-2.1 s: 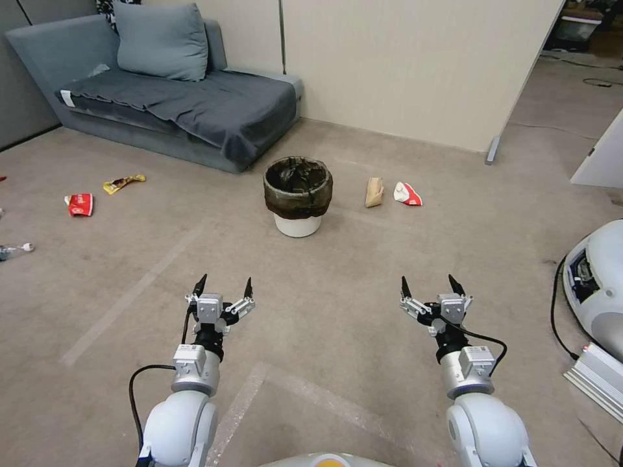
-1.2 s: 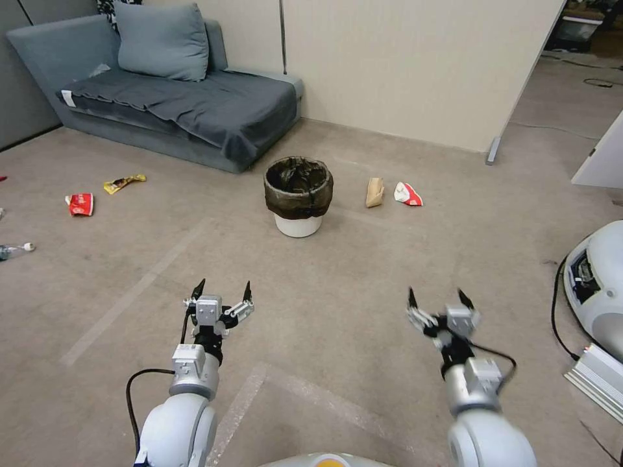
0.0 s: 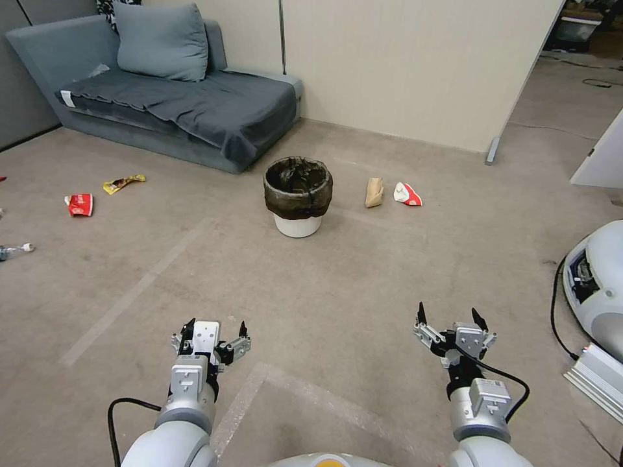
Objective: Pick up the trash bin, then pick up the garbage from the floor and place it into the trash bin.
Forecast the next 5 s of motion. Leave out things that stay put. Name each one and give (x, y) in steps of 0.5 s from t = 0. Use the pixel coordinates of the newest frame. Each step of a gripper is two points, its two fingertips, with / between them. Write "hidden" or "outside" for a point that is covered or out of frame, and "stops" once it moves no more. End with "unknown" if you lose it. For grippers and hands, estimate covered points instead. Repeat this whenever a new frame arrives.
white trash bin with black liner: (298, 196) (297, 200) (297, 207) (295, 216) (296, 230) (293, 250) (291, 275) (291, 296) (291, 308) stops
crushed red and white paper cup: (408, 195) (409, 199) (410, 205) (412, 212) (418, 223) (424, 240) (432, 261) (439, 277) (444, 286) stops
brown paper bag: (374, 192) (375, 196) (376, 202) (378, 209) (381, 220) (385, 237) (391, 257) (396, 274) (398, 283) stops
robot's left gripper: (193, 321)/(243, 322) (193, 319)/(242, 321) (192, 319)/(241, 320) (192, 320)/(240, 321) (192, 320)/(240, 322) (193, 320)/(241, 322) (192, 320)/(240, 321) (191, 319)/(239, 320) (192, 308)/(240, 310) (212, 286)/(254, 288) (211, 299)/(250, 297)
robot's right gripper: (472, 310)/(421, 304) (471, 310)/(420, 304) (471, 310)/(420, 304) (469, 311)/(420, 305) (467, 313)/(418, 307) (466, 312)/(417, 306) (466, 312)/(417, 306) (465, 313)/(417, 306) (465, 314)/(416, 309) (466, 318)/(417, 313) (462, 319)/(414, 314)

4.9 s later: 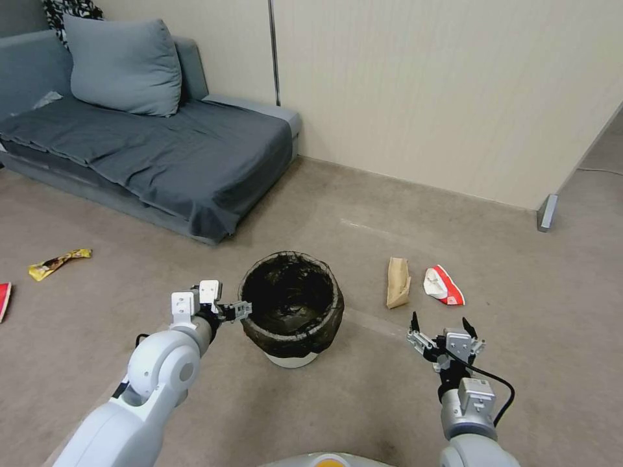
crushed red and white paper cup: (444, 286) (444, 286) (444, 286) (445, 287) (445, 287) (444, 286) (444, 286) (444, 286) (444, 286) (444, 289) (449, 302)
brown paper bag: (398, 283) (398, 283) (399, 284) (399, 284) (399, 284) (398, 283) (398, 283) (398, 283) (398, 283) (398, 286) (402, 299)
robot's left gripper: (210, 298)/(250, 297) (225, 307)/(262, 304) (228, 309)/(265, 307) (231, 316)/(263, 316) (246, 312)/(259, 312) (249, 310)/(250, 310) (242, 286)/(242, 286) (236, 271)/(236, 271) (229, 279)/(229, 279) stops

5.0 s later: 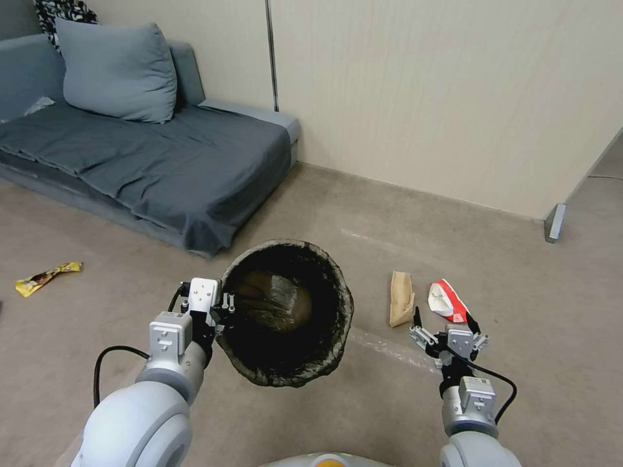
crushed red and white paper cup: (449, 302) (451, 306) (453, 311) (455, 314) (455, 314) (455, 314) (455, 314) (454, 314) (453, 314) (455, 314) (467, 308)
brown paper bag: (402, 299) (403, 303) (405, 308) stops
robot's right gripper: (466, 314)/(417, 308) (471, 314)/(422, 309) (490, 299)/(442, 292) (492, 301)/(451, 296) (505, 308)/(466, 303) (494, 318)/(458, 313) (467, 316)/(433, 314) (468, 312)/(434, 309) (458, 323)/(432, 320) (453, 328)/(445, 327) (453, 329)/(453, 329)

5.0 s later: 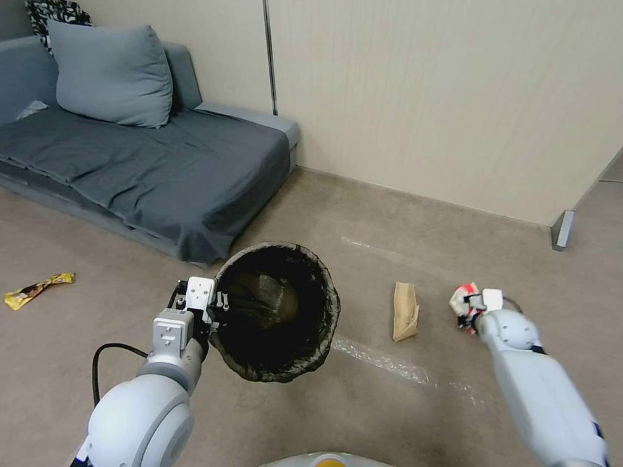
crushed red and white paper cup: (468, 307) (457, 243) (406, 210) (314, 218) (293, 266) (284, 279) (276, 331) (282, 307) (283, 308) (284, 311) (283, 314)
robot's right gripper: (454, 329)/(453, 329) (487, 274)/(487, 274) (398, 213)/(398, 213) (318, 259)/(317, 259) (302, 297)/(302, 297) (290, 304)/(290, 304) (299, 292)/(283, 312) (318, 274)/(288, 310) (442, 179)/(392, 194) (479, 247)/(424, 250) (484, 275)/(435, 275)

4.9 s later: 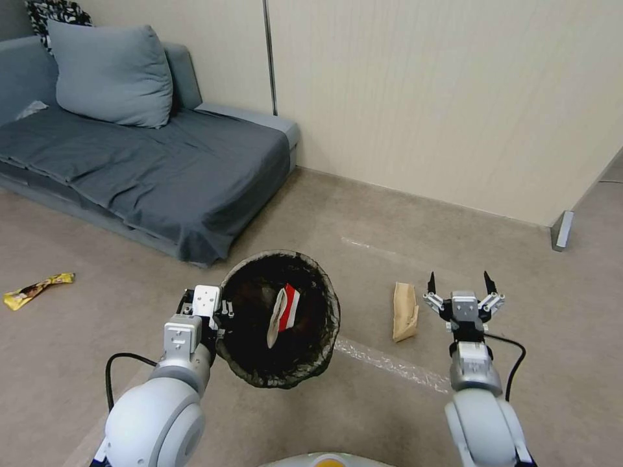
brown paper bag: (406, 311) (406, 311) (406, 311) (406, 311) (406, 311) (405, 312) (410, 309) (416, 294) (376, 242) (314, 240) (268, 278)
robot's right gripper: (484, 273)/(432, 273) (445, 283)/(405, 285) (409, 289)/(376, 289) (416, 295)/(384, 295) (426, 307)/(394, 306) (429, 325)/(398, 323) (421, 321)/(406, 320) (418, 306)/(417, 306) (394, 265)/(394, 265) (314, 246)/(314, 247) (278, 293)/(277, 294)

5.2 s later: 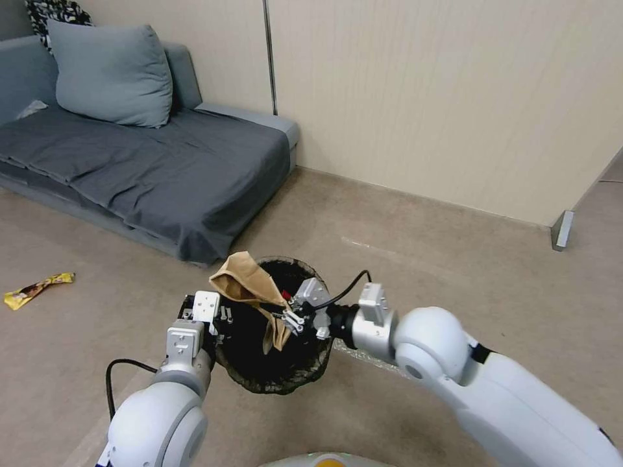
white trash bin with black liner: (273, 325) (273, 323) (273, 322) (274, 322) (274, 320) (275, 317) stops
crushed red and white paper cup: (279, 319) (278, 318) (279, 317) (279, 316) (279, 314) (280, 310) (280, 306) stops
brown paper bag: (255, 295) (256, 292) (262, 303) (265, 312) (265, 311) (266, 307) (266, 304) stops
robot's right gripper: (269, 301)/(269, 301) (266, 298)/(259, 307) (290, 285)/(265, 312) (297, 285)/(267, 318) (355, 199)/(315, 222) (571, 200)/(499, 202) (603, 254)/(526, 243) (597, 257)/(523, 245) (594, 262)/(520, 250) (586, 261)/(514, 250) (579, 256)/(508, 247)

